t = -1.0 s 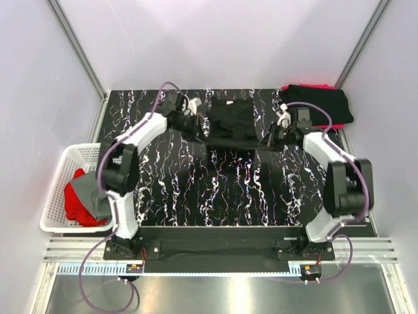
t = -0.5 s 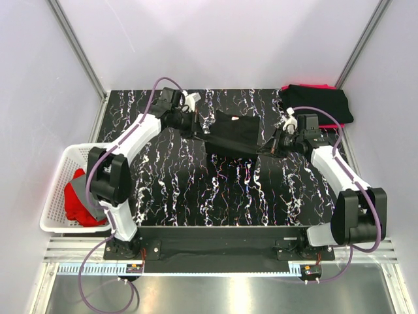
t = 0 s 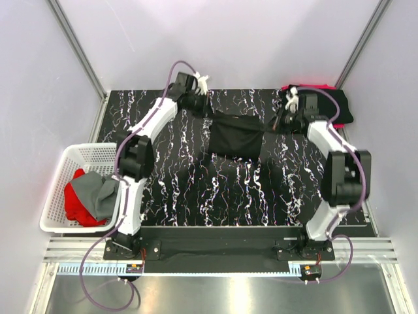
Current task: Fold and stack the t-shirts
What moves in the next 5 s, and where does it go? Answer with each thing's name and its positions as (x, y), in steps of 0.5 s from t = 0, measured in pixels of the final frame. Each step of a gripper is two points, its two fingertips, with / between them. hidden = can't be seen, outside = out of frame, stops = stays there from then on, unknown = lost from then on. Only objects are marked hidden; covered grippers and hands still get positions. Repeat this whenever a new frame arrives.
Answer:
black t-shirt: (236, 135) (235, 130) (235, 130) (233, 131) (231, 131) (233, 128) (259, 122) (283, 111) (294, 107) (303, 106) (310, 106)
left gripper: (210, 118)/(213, 116) (207, 117)/(213, 115) (214, 126)/(214, 120) (218, 135)/(215, 128) (220, 141)/(217, 134) (220, 138)/(217, 132) (193, 124)/(196, 122) (193, 125)/(197, 123) (197, 127)/(202, 126) (201, 129)/(207, 128) (205, 132)/(212, 132)
right gripper: (265, 128)/(266, 130) (264, 116)/(270, 123) (258, 128)/(265, 135) (247, 130)/(256, 136) (244, 135)/(251, 139) (249, 128)/(251, 129) (270, 114)/(273, 116) (290, 99)/(293, 100) (302, 95)/(305, 96) (315, 94)/(318, 95) (323, 98)/(326, 99)

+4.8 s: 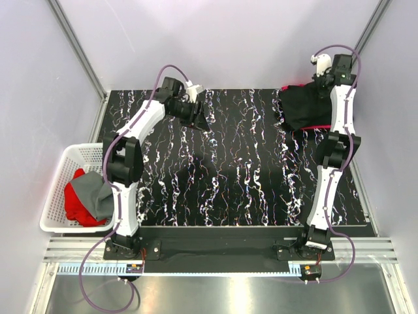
black t-shirt: (308, 106) (312, 106) (314, 107) (315, 107) stops
left gripper: (204, 131)/(210, 131) (208, 133)/(214, 135) (209, 134)/(215, 137) (209, 136)/(216, 138) (203, 131)/(210, 133) (191, 132)/(200, 134) (184, 139)/(193, 141) (181, 142)/(189, 146) (178, 145)/(186, 149) (178, 145)/(187, 149) (172, 130)/(181, 134)
right gripper: (320, 96)/(323, 97) (327, 101)/(331, 102) (330, 104)/(333, 105) (327, 107)/(334, 106) (321, 89)/(329, 91) (304, 80)/(315, 86) (298, 90)/(311, 94) (308, 98)/(319, 101) (316, 106)/(326, 108) (320, 108)/(330, 109) (303, 82)/(312, 86)

